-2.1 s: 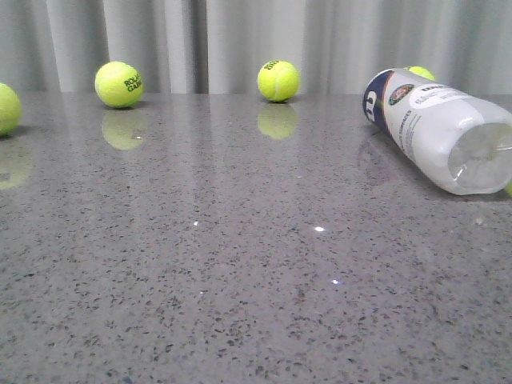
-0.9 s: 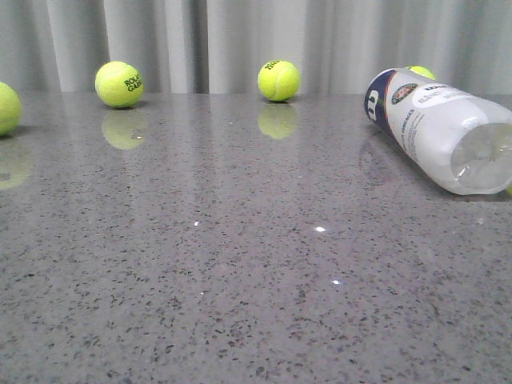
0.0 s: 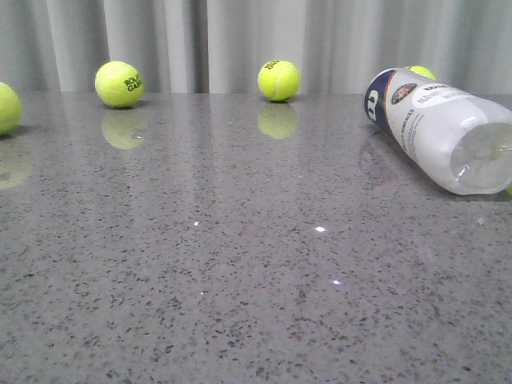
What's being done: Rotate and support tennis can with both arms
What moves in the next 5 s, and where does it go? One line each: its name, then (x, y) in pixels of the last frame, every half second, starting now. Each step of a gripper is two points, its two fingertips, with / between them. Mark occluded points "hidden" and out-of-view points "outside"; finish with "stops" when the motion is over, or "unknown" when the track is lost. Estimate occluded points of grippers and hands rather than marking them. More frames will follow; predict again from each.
white Wilson tennis ball can: (438, 127) (438, 127) (443, 122) (415, 84) (334, 61) (270, 125) (269, 127) (270, 127) (270, 128) stops
robot's right gripper: outside (435, 28)/(499, 35) (397, 107)/(452, 112) (395, 52)/(440, 57) (271, 57)/(283, 38) (249, 134)/(251, 109) (249, 140)/(251, 110) (247, 130)/(249, 100) (247, 105)/(247, 78) (257, 95)/(255, 71) (271, 44)/(289, 29)

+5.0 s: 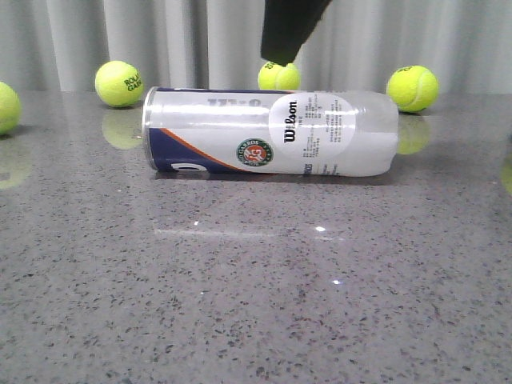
robot's right gripper: (274, 42)/(295, 27) outside outside outside outside outside stops

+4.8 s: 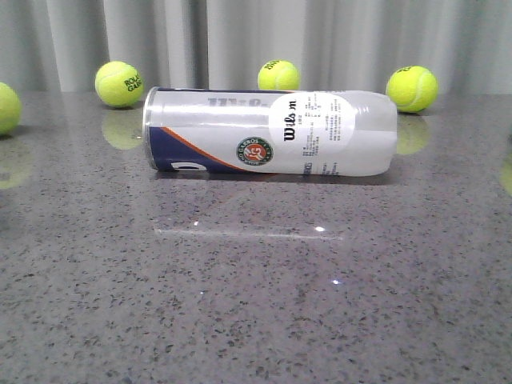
white Wilson tennis ball can: (270, 132) (270, 132) (271, 131) (273, 130) (276, 128) (277, 118) (156, 45) (39, 52) (13, 125) (9, 136) (9, 116)
robot's left gripper: outside outside (49, 84)/(93, 44) (137, 107)/(163, 55) (180, 123)/(197, 79) (199, 92)/(200, 88) outside outside outside outside outside

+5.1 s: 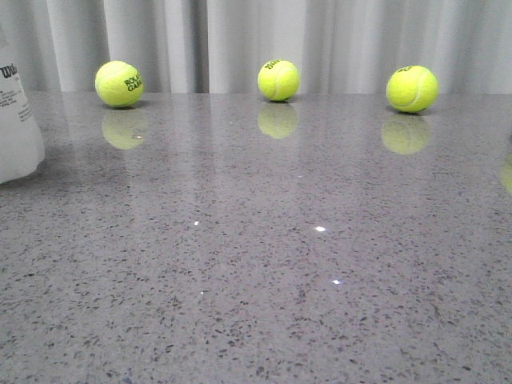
white Wilson tennis ball can: (10, 112) (13, 96) stops

